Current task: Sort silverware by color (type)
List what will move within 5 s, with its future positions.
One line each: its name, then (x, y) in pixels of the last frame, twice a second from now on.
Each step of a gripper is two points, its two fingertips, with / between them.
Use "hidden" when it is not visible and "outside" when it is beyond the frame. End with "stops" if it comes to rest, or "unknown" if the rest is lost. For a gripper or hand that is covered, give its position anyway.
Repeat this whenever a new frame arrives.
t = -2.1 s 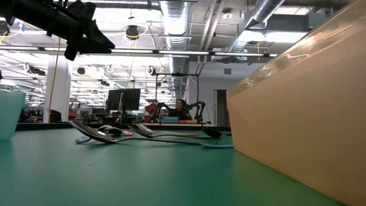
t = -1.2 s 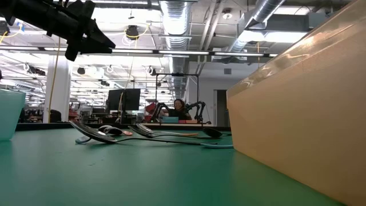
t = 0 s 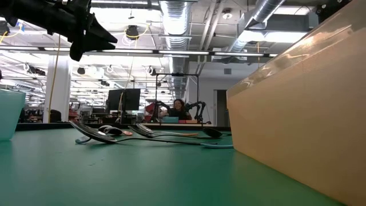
robot's left gripper: (115, 47)/(117, 42) (116, 46)/(117, 41) (117, 29)/(118, 23) (116, 38)/(117, 33) (118, 34)/(119, 28) (120, 40)/(122, 36) (124, 42)/(126, 37) (125, 44)/(126, 39) (126, 41)/(128, 36) (125, 31)/(127, 26) (124, 23)/(123, 18)
robot's right gripper: (361, 90)/(364, 90) (346, 86)/(347, 87) (247, 45)/(247, 47) (199, 35)/(199, 40) (181, 76)/(181, 79) (167, 90)/(168, 93) (168, 79)/(168, 82) (151, 59)/(151, 62) (161, 50)/(162, 54) (199, 23)/(197, 27) (237, 45)/(235, 50)

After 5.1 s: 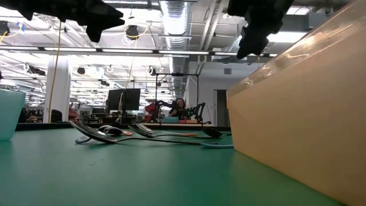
robot's left gripper: (124, 22)/(123, 16) (123, 22)/(122, 17) (124, 27)/(123, 22) (122, 33)/(122, 28) (122, 33)/(122, 28) (120, 27)/(120, 22) stops
robot's right gripper: (238, 53)/(236, 58) (222, 88)/(221, 90) (185, 91)/(186, 92) (202, 113)/(204, 113) (241, 110)/(244, 109) (254, 114)/(257, 113) (273, 113)/(279, 113) (263, 114)/(275, 116) (262, 117)/(274, 118) (262, 122)/(274, 124) (258, 136)/(270, 136)

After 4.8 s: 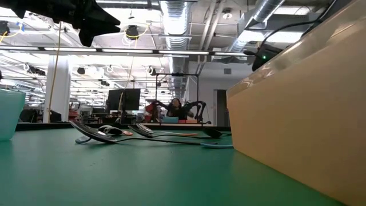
robot's left gripper: (120, 29)/(120, 24) (120, 30)/(120, 25) (119, 31)/(120, 25) (119, 33)/(119, 28) (119, 33)/(119, 28) (119, 34)/(119, 28) (118, 35)/(119, 30) (118, 35)/(119, 30) (120, 54)/(120, 50) (127, 83)/(123, 83) (123, 118)/(116, 120)
robot's right gripper: (260, 135)/(272, 136) (261, 136)/(267, 136) (250, 125)/(251, 125) (228, 60)/(228, 61) outside/(258, 0) (269, 43)/(269, 44) (287, 77)/(286, 83) (296, 60)/(292, 74) outside/(262, 10) (251, 17)/(249, 24) (250, 35)/(247, 42)

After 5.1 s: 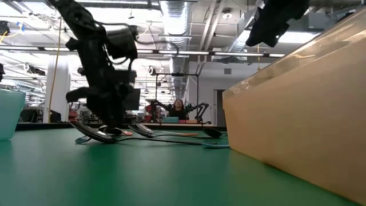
metal spoon with pink handle: (115, 130) (114, 130) (96, 130) (109, 90) (122, 50) (129, 23) (125, 15) (122, 7) (125, 4) (138, 8) (141, 8)
robot's left gripper: (120, 124)/(113, 127) (112, 137)/(107, 139) (111, 136)/(111, 136) (121, 113)/(121, 113) (133, 62)/(133, 62) (134, 4)/(134, 4) outside outside outside outside outside
robot's right gripper: (250, 40)/(248, 46) (244, 51)/(242, 56) (234, 56)/(233, 60) (221, 52)/(220, 56) (193, 25)/(194, 29) outside outside outside outside outside outside

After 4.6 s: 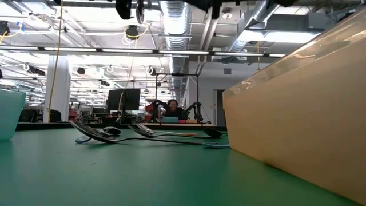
metal spoon with pink handle: (141, 9) (142, 8) (143, 8) (149, 16) (161, 26) (166, 28) (169, 30) (174, 27) (181, 25) (157, 22) (94, 10)
robot's left gripper: outside outside outside outside (172, 5)/(172, 5) (179, 12)/(179, 12) (179, 12)/(179, 12) (179, 20)/(179, 20) (172, 28)/(173, 23) (155, 11)/(157, 6) outside
robot's right gripper: outside outside outside outside outside/(175, 3) outside/(170, 12) outside/(170, 9) (168, 12)/(168, 13) (176, 12)/(177, 13) outside outside

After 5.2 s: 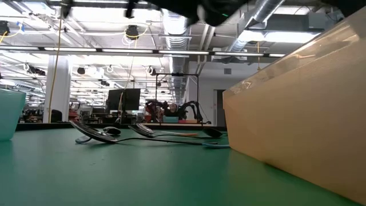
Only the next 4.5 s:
metal spoon with pink handle: (68, 6) (26, 17) (8, 21) (7, 15) (7, 16) (9, 24) (11, 31) (20, 63) (28, 95) (33, 124)
robot's right gripper: outside outside outside outside outside outside outside outside/(6, 2) outside/(5, 5) (17, 9)/(19, 14)

